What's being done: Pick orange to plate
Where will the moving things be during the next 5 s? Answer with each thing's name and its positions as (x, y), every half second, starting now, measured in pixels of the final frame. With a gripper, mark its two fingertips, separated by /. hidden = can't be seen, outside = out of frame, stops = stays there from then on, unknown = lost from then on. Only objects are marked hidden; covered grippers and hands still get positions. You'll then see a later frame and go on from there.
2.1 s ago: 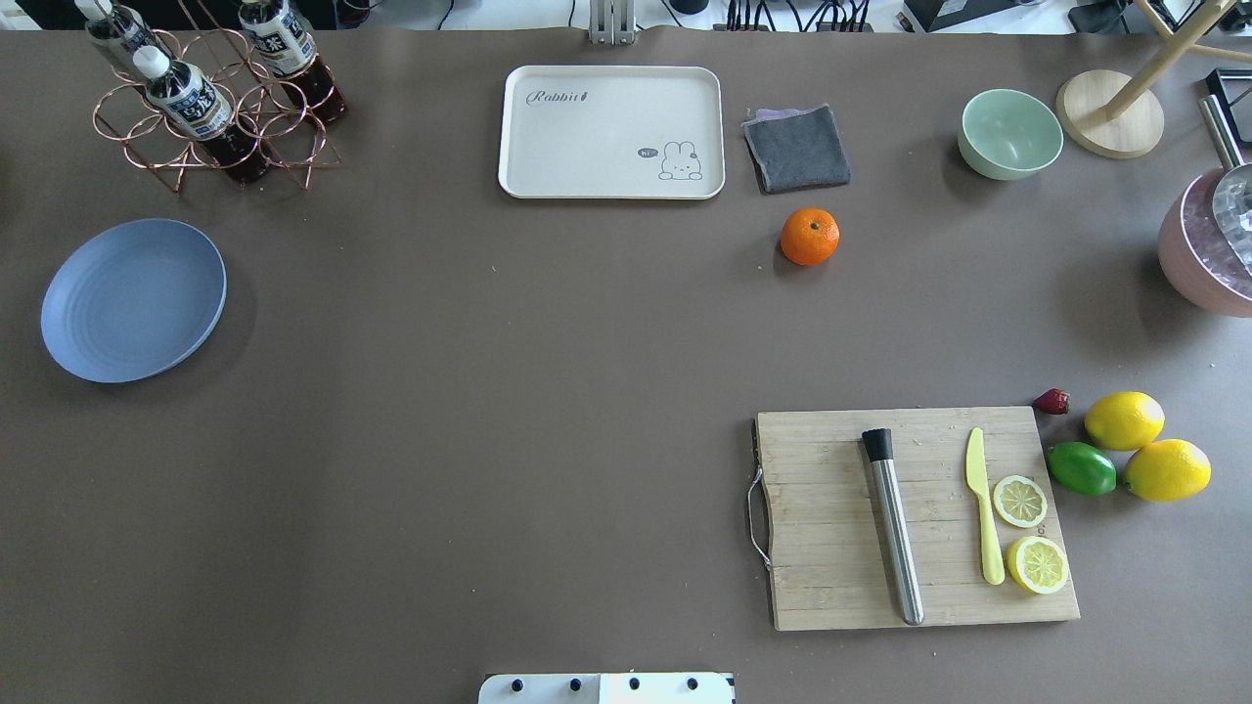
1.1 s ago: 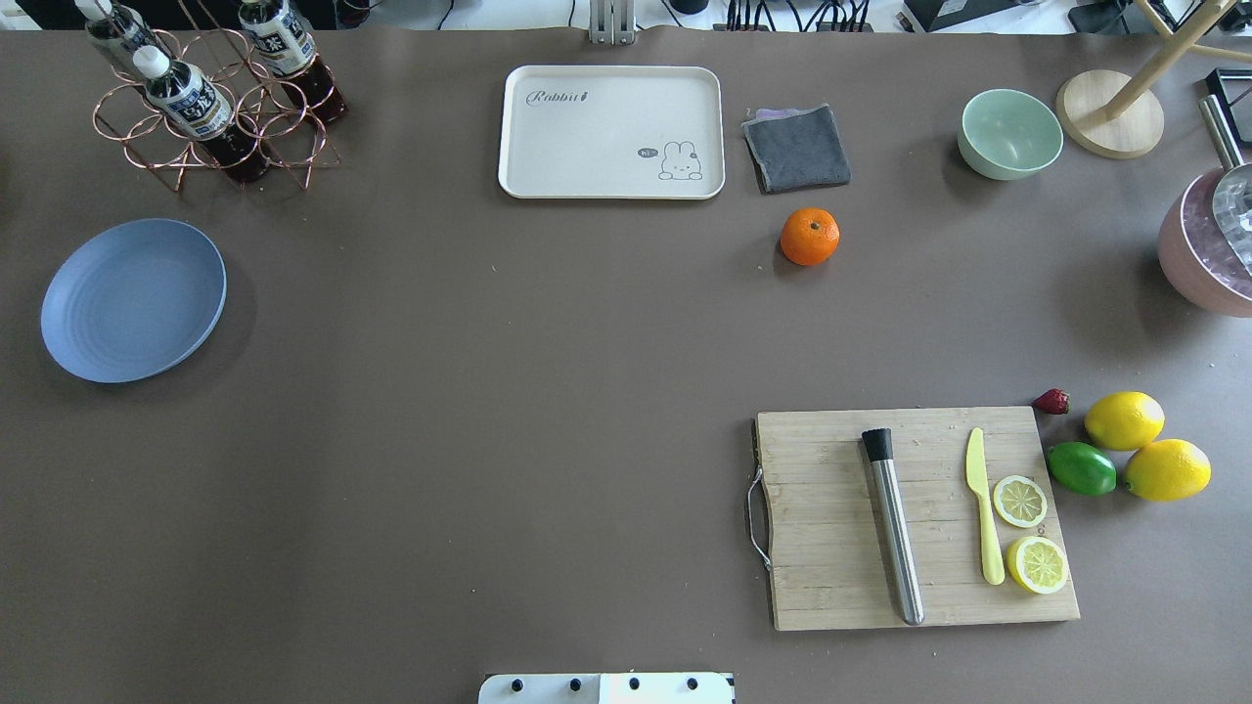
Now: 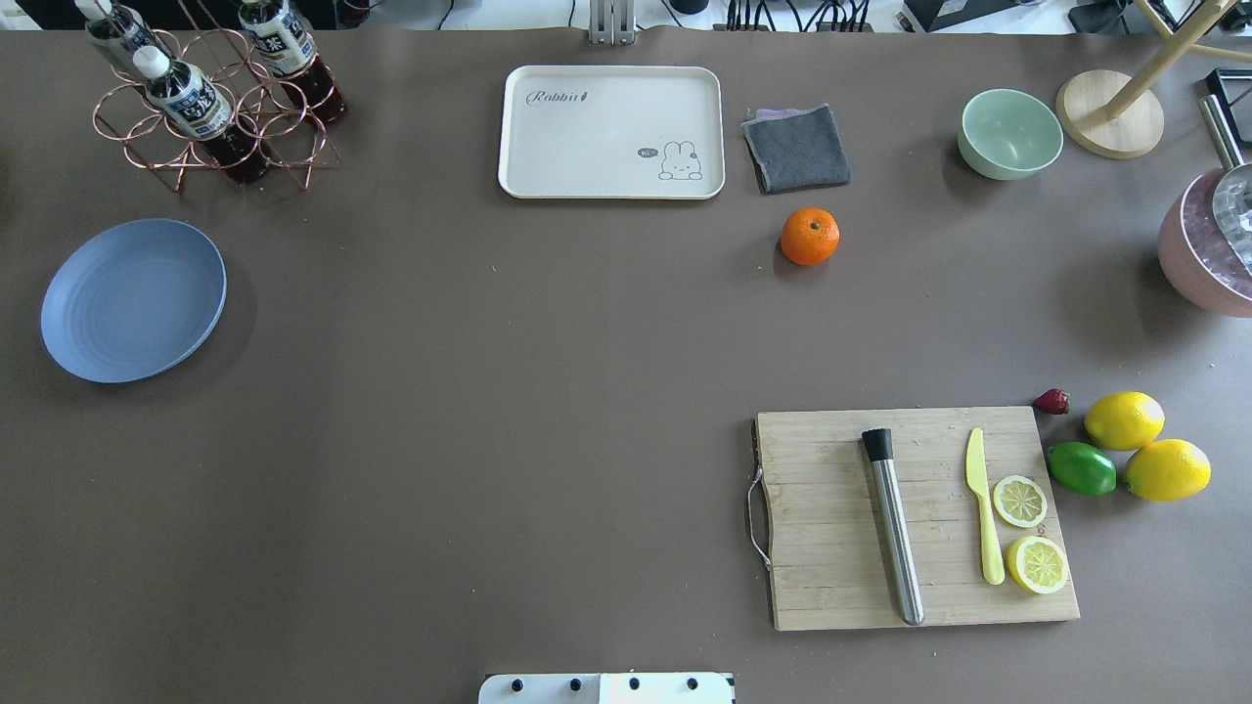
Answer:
robot's left gripper: outside outside outside outside outside outside outside outside/(55, 298) (20, 320)/(80, 317) (31, 333)/(87, 331) (60, 339)/(73, 338)

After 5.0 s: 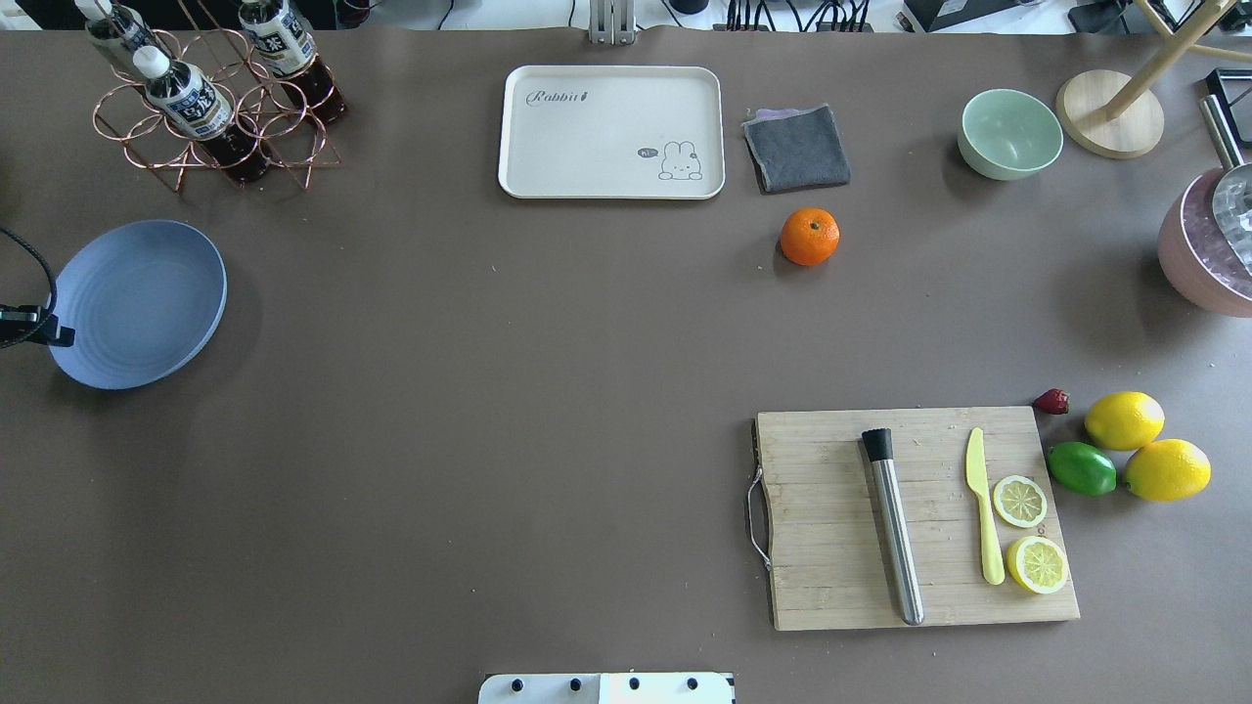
blue plate: (137, 303) (142, 338) (161, 287) (316, 277) (463, 296) (621, 356) (625, 375) stops
robot's left gripper: (59, 338)/(73, 338) (62, 323)/(66, 323) (79, 277)/(82, 276) (243, 292)/(246, 291) (433, 315)/(436, 313) (537, 389)/(541, 388) (536, 399)/(540, 397) (498, 378)/(542, 360) (471, 369)/(542, 341) (456, 344)/(528, 311) (406, 309)/(479, 281)
robot's right gripper: outside outside outside (1142, 179)/(1223, 193) (938, 181)/(1017, 198) (851, 168)/(928, 185) (822, 171)/(896, 188) (801, 202)/(871, 214) (781, 209)/(848, 218) (777, 238)/(842, 245) (756, 220)/(812, 228)

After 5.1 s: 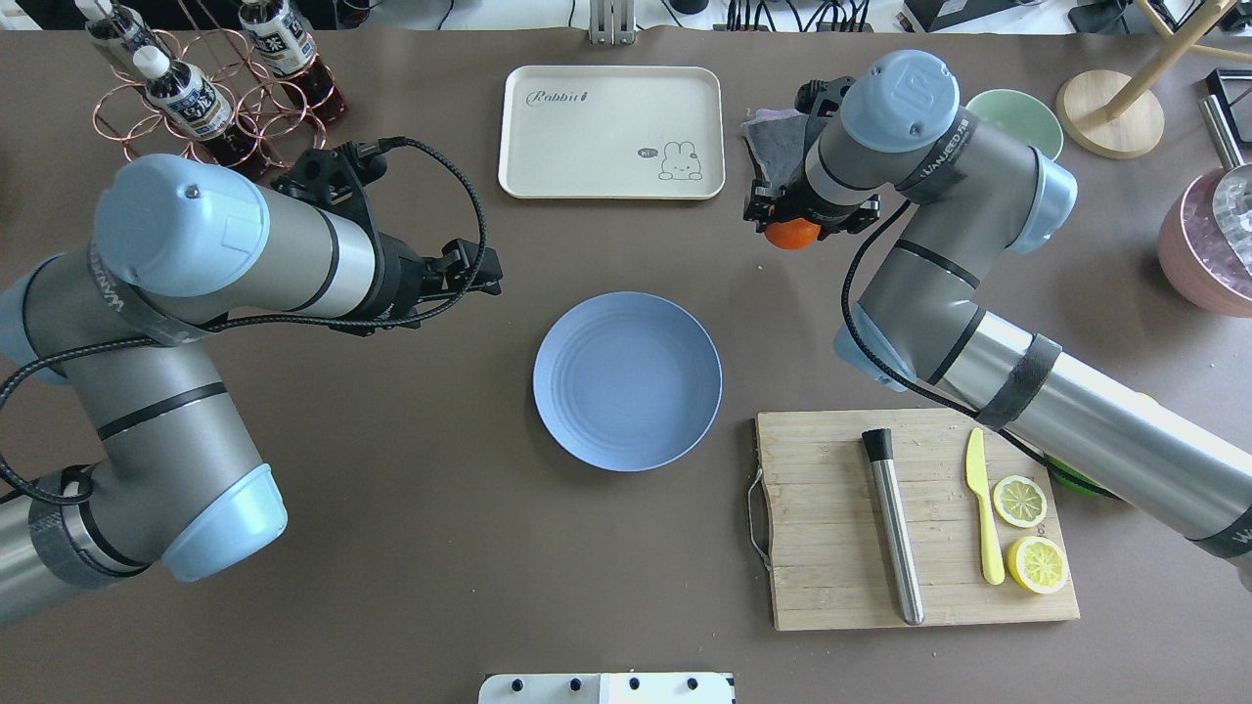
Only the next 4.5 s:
orange: (792, 221) (698, 279) hidden hidden (630, 381) stops
robot's left gripper: (384, 299)/(458, 274) (220, 244)/(298, 241) (134, 227)/(211, 238) (109, 231)/(187, 242) (108, 233)/(186, 244) (91, 245)/(170, 255) outside/(31, 257) outside outside outside
robot's right gripper: (746, 217)/(803, 226) (643, 288)/(706, 299) (597, 372)/(656, 379) (599, 385)/(656, 390) (591, 368)/(663, 376) (633, 294)/(720, 310) (917, 212)/(1009, 208) outside outside outside

